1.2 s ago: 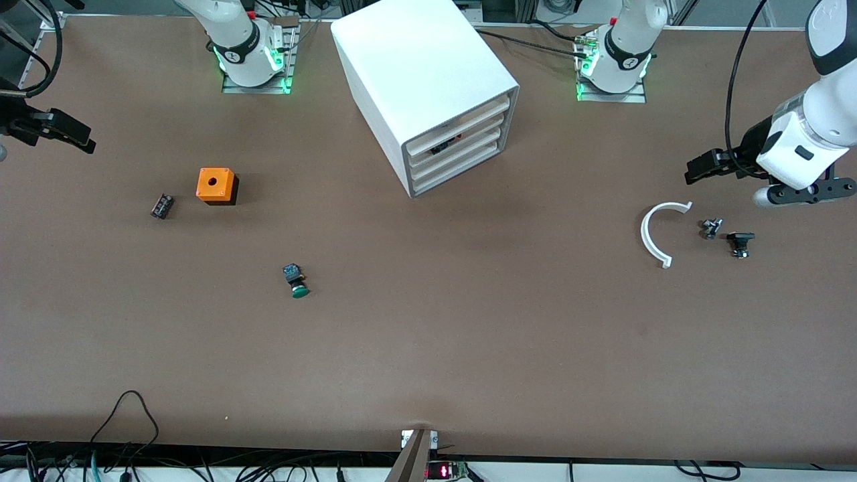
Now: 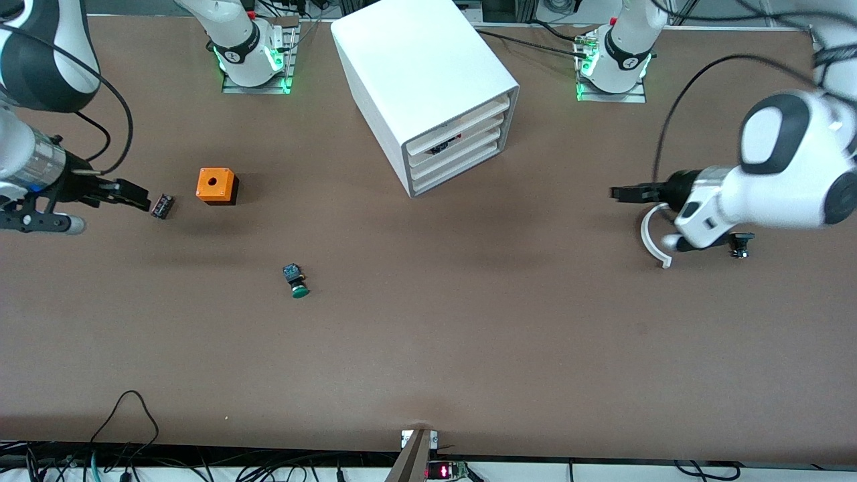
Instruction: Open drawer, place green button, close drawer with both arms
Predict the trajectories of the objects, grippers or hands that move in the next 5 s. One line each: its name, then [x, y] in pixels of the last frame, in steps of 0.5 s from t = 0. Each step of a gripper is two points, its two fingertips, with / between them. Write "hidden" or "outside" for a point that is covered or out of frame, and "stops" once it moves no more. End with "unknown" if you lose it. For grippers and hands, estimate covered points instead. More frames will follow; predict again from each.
green push button: [295, 280] [295, 280] [295, 280] [295, 280] [295, 280] [294, 281] [305, 293] [397, 265] [455, 229] [463, 217] [470, 206]
white drawer: [437, 141] [437, 141] [437, 141] [448, 153] [460, 165] [470, 176] [474, 182] stops
robot's left gripper: [613, 192]/[647, 188] [483, 184]/[507, 181] [447, 154]/[470, 157] [454, 149]/[464, 151] [482, 188]/[488, 189] [492, 201]/[497, 202] [511, 229]/[531, 232] [655, 220]/[689, 232] [715, 180]/[766, 185] [712, 186]/[761, 185] [712, 187]/[761, 184]
robot's right gripper: [100, 203]/[146, 207] [182, 237]/[224, 234] [258, 255]/[294, 240] [274, 276]/[305, 257] [274, 281]/[302, 263] [282, 277]/[296, 269] [285, 293]/[299, 283] [384, 267]/[393, 252] [446, 231]/[446, 215] [454, 211]/[449, 197] [466, 200]/[461, 187]

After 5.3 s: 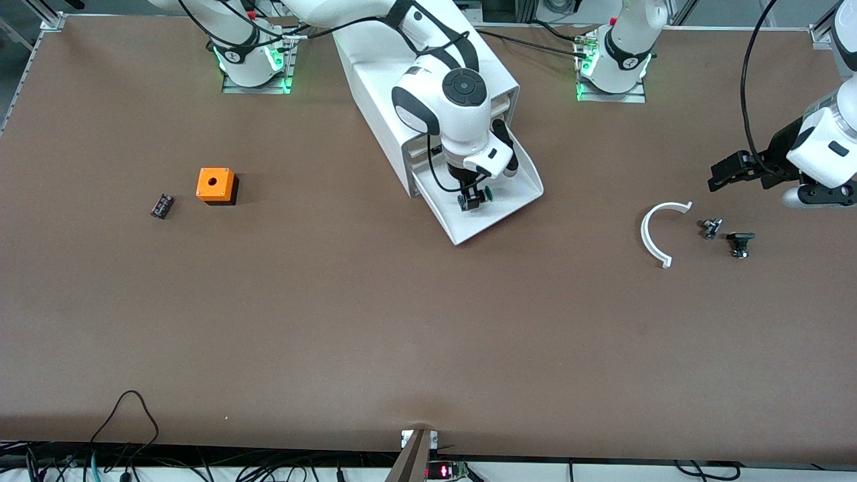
green push button: [475, 198] [475, 198] [475, 198] [475, 198] [475, 198] [456, 175] hidden hidden hidden hidden hidden
white drawer: [474, 182] [474, 182] [474, 182] [474, 182] [474, 182] [454, 159] [447, 152] [442, 146] [437, 141] stops
robot's left gripper: [712, 187]/[761, 185] [708, 192]/[756, 190] [669, 213]/[711, 211] [580, 250]/[615, 240] [521, 233]/[552, 222] [484, 198]/[517, 191] [462, 168]/[494, 163] [502, 205]/[536, 196] [618, 226]/[658, 214] [696, 162]/[746, 157] [692, 163]/[742, 160]
robot's right gripper: [468, 206]/[462, 183] [451, 229]/[459, 194] [330, 275]/[362, 240] [191, 263]/[242, 254] [59, 213]/[110, 225] [55, 180]/[106, 190] [65, 181]/[115, 186] [65, 169]/[115, 172] [61, 168]/[111, 173] stops

